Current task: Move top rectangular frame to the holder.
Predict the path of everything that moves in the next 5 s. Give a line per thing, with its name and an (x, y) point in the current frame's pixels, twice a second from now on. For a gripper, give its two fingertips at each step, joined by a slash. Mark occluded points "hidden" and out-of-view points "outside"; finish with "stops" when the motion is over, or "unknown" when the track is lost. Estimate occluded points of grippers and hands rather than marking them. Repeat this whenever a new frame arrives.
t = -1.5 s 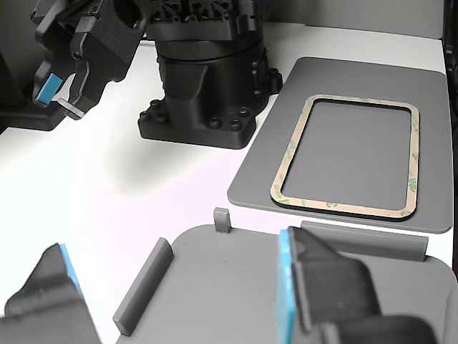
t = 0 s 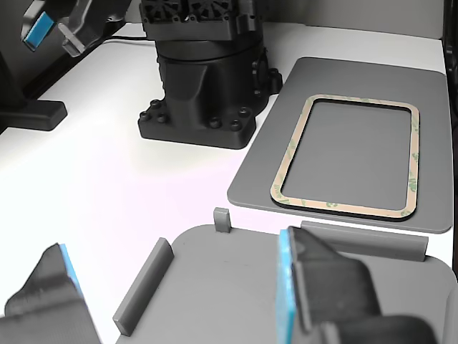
rectangular frame with adhesive backing: (351, 154) (351, 154) (351, 154) (351, 154) (351, 154) (351, 154) (351, 154) (351, 154) (352, 153) (356, 148) (369, 126)
left gripper: (30, 49)/(73, 55) (146, 79)/(179, 80) (263, 109)/(284, 104) (328, 150)/(340, 139) (361, 199)/(364, 182) (374, 206)/(376, 189) (367, 214)/(371, 197) (364, 217)/(367, 201) (362, 218)/(365, 206) (363, 213)/(365, 204) (372, 186)/(374, 178)

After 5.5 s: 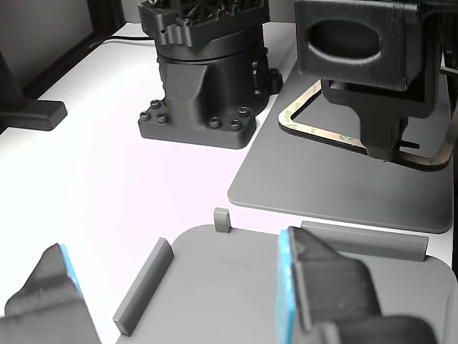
rectangular frame with adhesive backing: (383, 105) (365, 145) (347, 185) (328, 225) (313, 254) (297, 283) (292, 290) (292, 295) (291, 300) (292, 303) (293, 306)
left gripper: (380, 159)/(383, 151) (304, 179)/(312, 176) (227, 198)/(241, 200) (151, 218)/(170, 224) (134, 245)/(153, 252) (118, 272)/(135, 280) (117, 280)/(134, 288) (120, 287)/(137, 294) (122, 294)/(140, 300) (124, 299)/(142, 305) (125, 303)/(142, 309)

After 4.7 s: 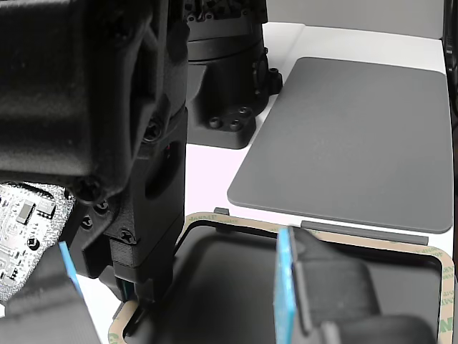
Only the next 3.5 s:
rectangular frame with adhesive backing: (293, 305) (292, 307) (292, 309) (292, 311) (292, 313) stops
left gripper: (125, 301)/(142, 307) (125, 304)/(142, 310) (125, 306)/(142, 313) (111, 285)/(143, 295) (93, 257)/(145, 273) (74, 229)/(146, 251) (40, 142)/(96, 160) (9, 59)/(45, 73)

